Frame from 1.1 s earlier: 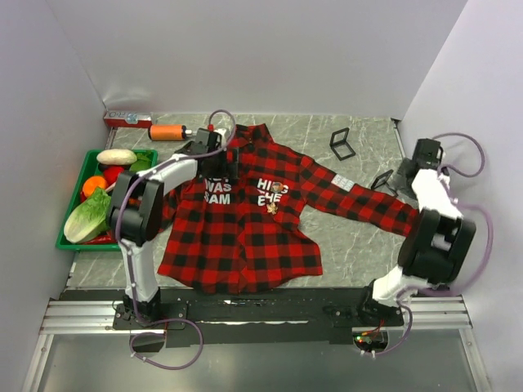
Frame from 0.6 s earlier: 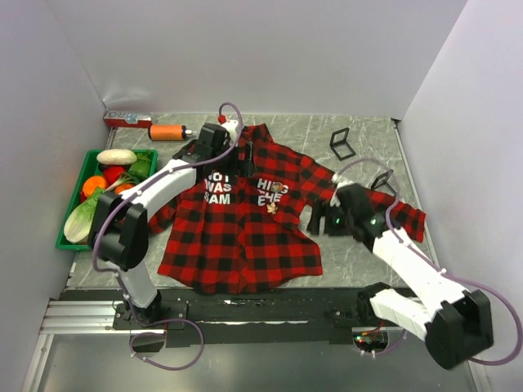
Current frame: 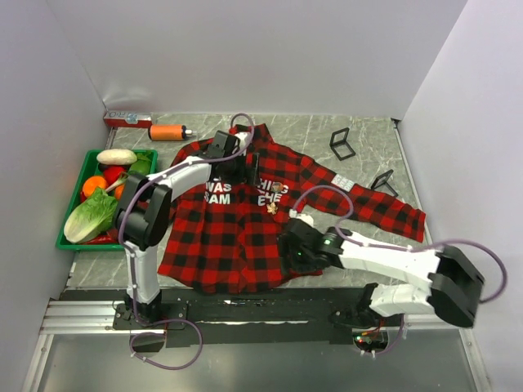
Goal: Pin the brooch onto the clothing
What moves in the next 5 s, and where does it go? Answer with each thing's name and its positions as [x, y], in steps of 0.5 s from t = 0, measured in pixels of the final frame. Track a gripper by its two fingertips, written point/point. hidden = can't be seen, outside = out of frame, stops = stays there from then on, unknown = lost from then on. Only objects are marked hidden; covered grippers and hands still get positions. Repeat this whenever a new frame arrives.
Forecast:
gold leaf brooch: [272, 208] [272, 208] [272, 208] [272, 208] [272, 208] [272, 209] [270, 212] [270, 212] [270, 212] [286, 206] [291, 203]
robot's left gripper: [238, 181]/[259, 183] [243, 179]/[263, 181] [242, 178]/[262, 178] [242, 177]/[262, 178] [241, 177]/[261, 178] [241, 178]/[261, 178] [240, 177]/[260, 178] [233, 175]/[254, 176] stops
robot's right gripper: [282, 271]/[304, 268] [285, 276]/[287, 275] [273, 296]/[273, 296] [274, 262]/[295, 260] [278, 281]/[288, 279] [274, 296]/[274, 296] [276, 253]/[297, 253] [289, 227]/[307, 230] [287, 217]/[298, 220] [302, 213]/[302, 213] [301, 211]/[314, 214]

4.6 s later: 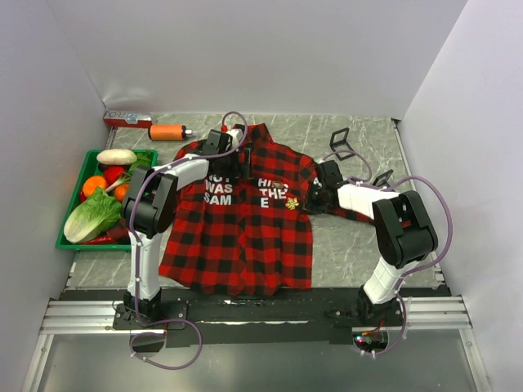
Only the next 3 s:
gold leaf brooch: [292, 203] [291, 203] [291, 203] [298, 207] [302, 209] stops
round brown brooch: [278, 185] [278, 185] [278, 185] [285, 189] stops
robot's left gripper: [230, 176]/[251, 177] [230, 177]/[252, 179] [261, 202]/[283, 210] [283, 242]/[304, 252] [287, 240]/[309, 251] [209, 171]/[233, 168] [159, 155]/[186, 153]
robot's right gripper: [303, 212]/[303, 212] [303, 209]/[319, 213] [298, 182]/[316, 186] [298, 167]/[314, 173] [299, 165]/[315, 171] [324, 164]/[343, 169] [346, 184]/[369, 190]

